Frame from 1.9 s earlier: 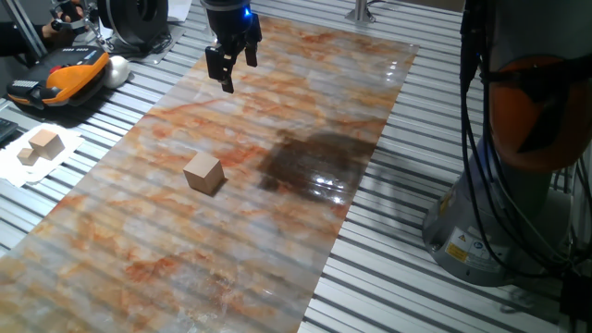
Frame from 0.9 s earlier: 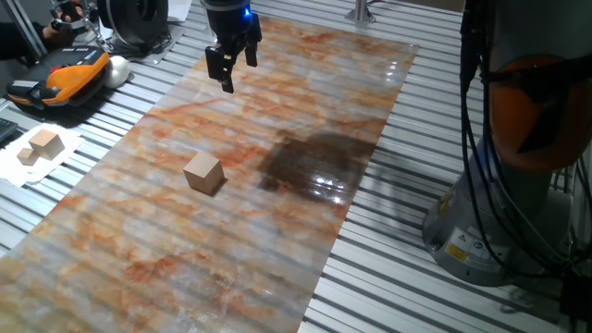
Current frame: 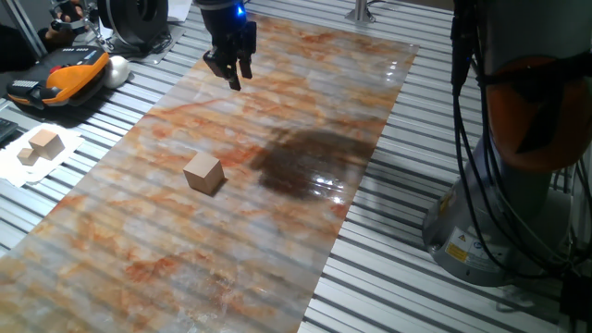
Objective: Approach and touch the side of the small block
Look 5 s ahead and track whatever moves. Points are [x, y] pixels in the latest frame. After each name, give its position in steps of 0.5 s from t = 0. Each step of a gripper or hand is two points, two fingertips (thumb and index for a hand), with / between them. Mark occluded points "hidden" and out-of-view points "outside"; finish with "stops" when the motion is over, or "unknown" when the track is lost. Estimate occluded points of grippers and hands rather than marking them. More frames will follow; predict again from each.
operator's hand: [66, 19]/[78, 11] [66, 19]/[78, 11] [63, 15]/[76, 8] [56, 10]/[68, 4] outside outside outside outside outside outside outside
gripper: [235, 88]/[248, 75] [240, 84]/[242, 82] [241, 83]/[241, 83] [240, 84]/[240, 84] stops

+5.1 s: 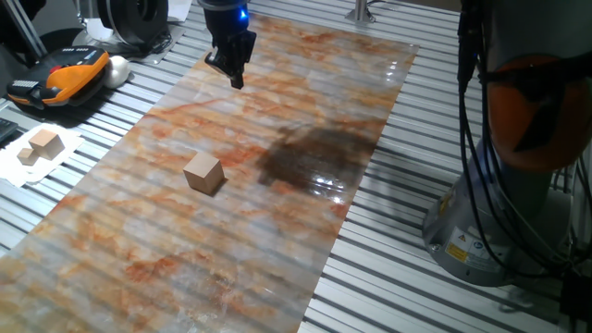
gripper: [238, 86]/[238, 86] [235, 87]/[235, 87] [226, 95]/[226, 95] [225, 96]/[225, 96] [226, 96]/[226, 96] [225, 96]/[225, 96] [225, 96]/[225, 96] [225, 97]/[225, 97] [222, 98]/[222, 98] [214, 103]/[214, 103] [206, 121]/[206, 121]

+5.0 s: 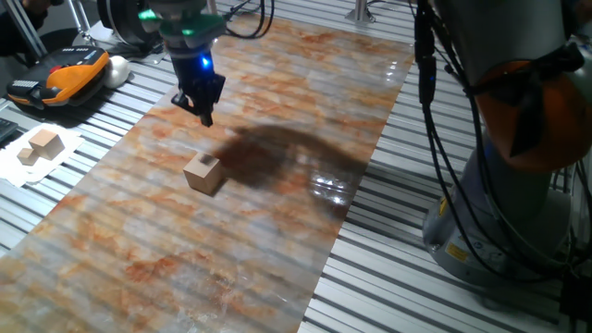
gripper: [206, 120]/[206, 120] [207, 129]/[207, 129] [210, 138]/[210, 138] [211, 136]/[211, 136] [212, 135]/[212, 135] [211, 135]/[211, 135] [211, 135]/[211, 135] [211, 136]/[211, 136] [211, 138]/[211, 138] [215, 153]/[215, 153] [216, 160]/[216, 160]

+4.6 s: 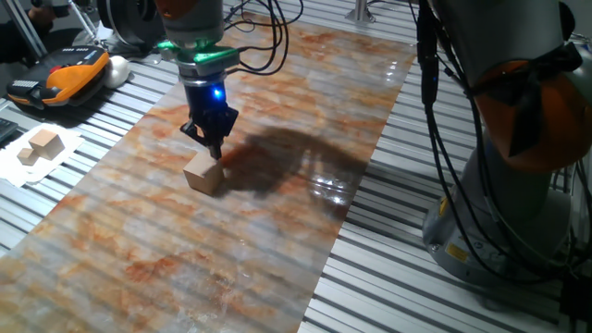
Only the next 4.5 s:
gripper: [216, 155]/[216, 155] [217, 162]/[217, 162] [216, 167]/[216, 167] [216, 169]/[216, 169] [215, 173]/[215, 173] [213, 172]/[213, 172] [209, 168]/[209, 168] [208, 165]/[208, 165] [207, 162]/[207, 162] [197, 157]/[197, 157]

